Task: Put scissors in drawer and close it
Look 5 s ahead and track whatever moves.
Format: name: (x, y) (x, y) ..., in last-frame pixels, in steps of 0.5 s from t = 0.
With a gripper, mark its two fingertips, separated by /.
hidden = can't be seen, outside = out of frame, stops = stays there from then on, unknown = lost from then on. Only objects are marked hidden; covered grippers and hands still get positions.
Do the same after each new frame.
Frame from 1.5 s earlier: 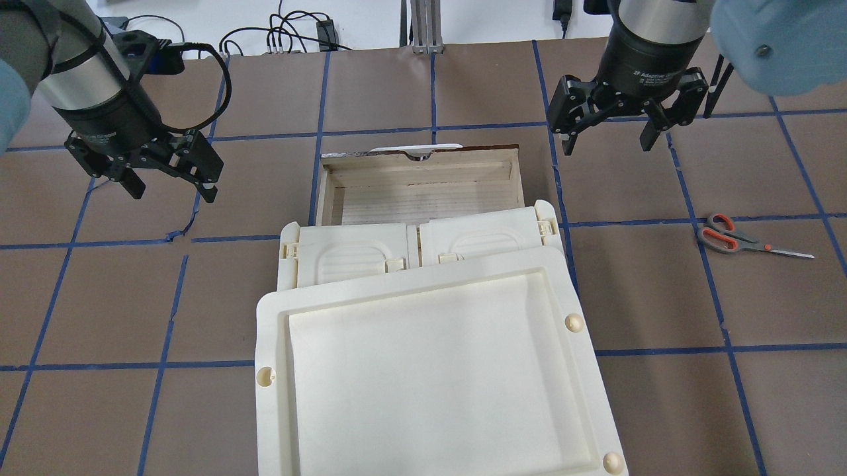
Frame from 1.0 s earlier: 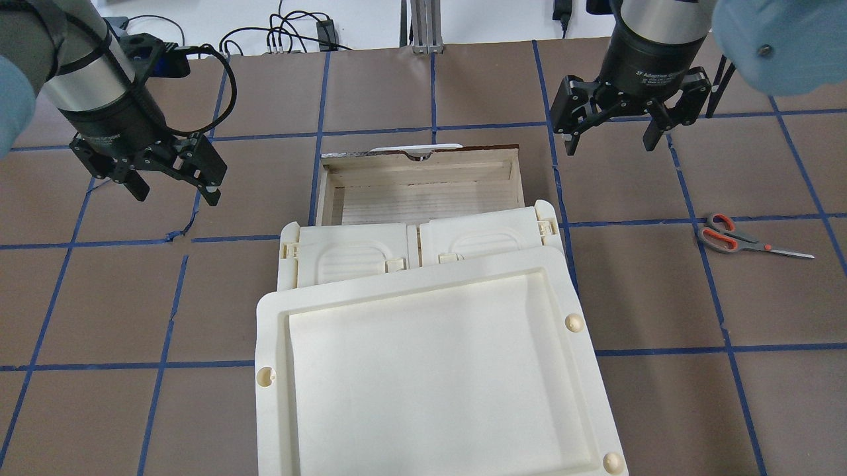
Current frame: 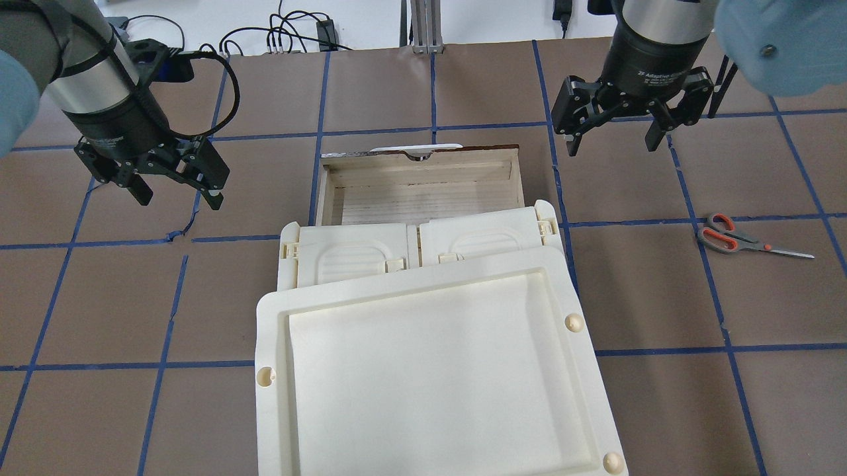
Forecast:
orange and grey scissors: (749, 238) (749, 238) (749, 238) (749, 238) (749, 238) (749, 238) (749, 238) (750, 239) (753, 222) (739, 189) (648, 147)
robot's left gripper: (152, 200)/(217, 203) (158, 201)/(222, 205) (161, 198)/(224, 199) (161, 185)/(225, 185) (166, 168)/(231, 164) (177, 171)/(240, 168) (189, 173)/(253, 173) stops
robot's right gripper: (574, 151)/(646, 147) (588, 149)/(660, 142) (683, 151)/(743, 132) (751, 186)/(786, 151) (784, 218)/(793, 173) (771, 248)/(768, 203) (758, 258)/(754, 216) (757, 259)/(752, 222) (758, 242)/(756, 225) (752, 196)/(753, 182) (656, 156)/(660, 142)

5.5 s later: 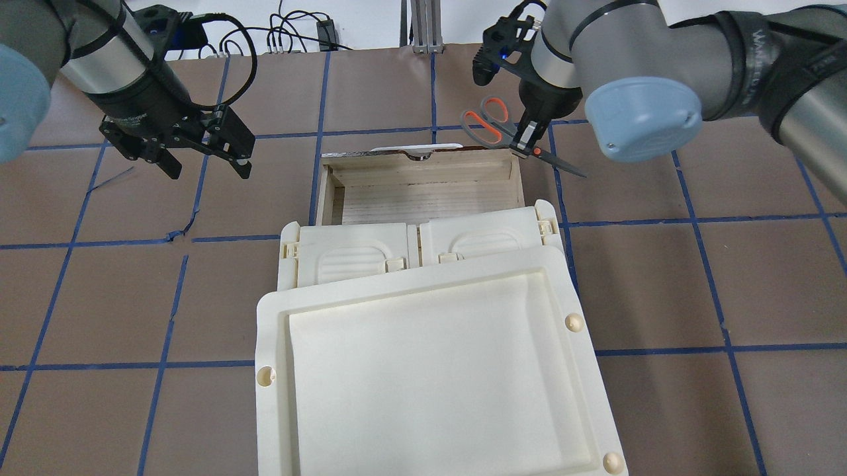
orange and grey scissors: (519, 138) (451, 162) (432, 174) (419, 189) (410, 198) (408, 201) stops
robot's left gripper: (181, 173)/(245, 172) (179, 173)/(243, 171) (176, 173)/(240, 172) (178, 174)/(241, 173) (182, 185)/(245, 182) (165, 179)/(229, 175) (162, 183)/(225, 179) (151, 177)/(215, 174) (144, 128)/(205, 123) (230, 103)/(281, 95) (282, 120)/(327, 112)
robot's right gripper: (521, 154)/(529, 139) (452, 173)/(460, 158) (441, 187)/(446, 171) (432, 200)/(435, 184) (417, 211)/(420, 196) (418, 215)/(420, 200) (416, 217)/(418, 200) (411, 219)/(418, 173) (468, 159)/(496, 114) (577, 131)/(636, 104) (610, 145)/(685, 132)

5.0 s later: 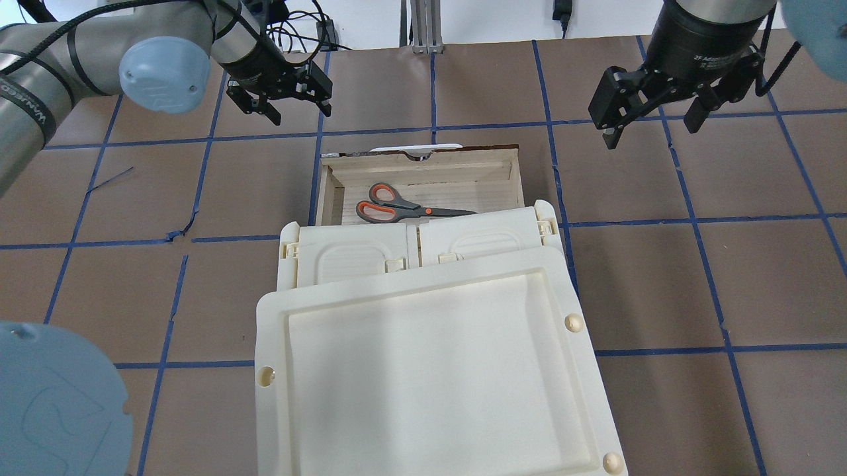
orange and grey scissors: (410, 206) (410, 206) (410, 206) (406, 210) (403, 223) hidden hidden hidden hidden hidden hidden
wooden drawer with white handle: (420, 192) (420, 192) (420, 192) (418, 196) (415, 209) (415, 224) (416, 236) (416, 247) (417, 261) (418, 271) hidden
robot's left gripper: (280, 119)/(326, 111) (289, 133)/(333, 124) (290, 153)/(334, 143) (290, 174)/(335, 163) (283, 190)/(330, 178) (280, 201)/(329, 189) (281, 216)/(329, 203) (278, 230)/(328, 216) (276, 243)/(328, 228) (274, 253)/(327, 237) (273, 260)/(327, 243)
robot's right gripper: (611, 143)/(685, 129) (603, 156)/(677, 146) (602, 155)/(676, 145) (605, 153)/(679, 142) (605, 153)/(679, 142) (604, 154)/(678, 144) (604, 154)/(678, 143) (604, 153)/(678, 143) (605, 154)/(679, 143) (604, 151)/(678, 142) (601, 140)/(678, 135)

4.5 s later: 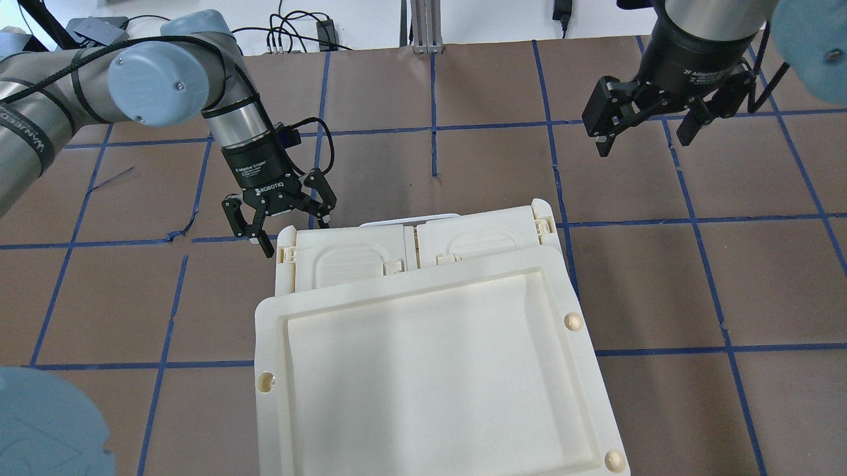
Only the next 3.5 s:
robot's left gripper: (274, 254)/(327, 238) (273, 260)/(327, 244) (272, 248)/(325, 232) (222, 184)/(280, 176) (176, 164)/(243, 159) (168, 170)/(237, 165) (174, 175)/(241, 170) (174, 177)/(242, 171)
robot's right gripper: (604, 150)/(678, 141) (601, 139)/(678, 135) (601, 135)/(679, 130) (601, 136)/(679, 132) (602, 135)/(679, 131) (592, 134)/(669, 132) stops

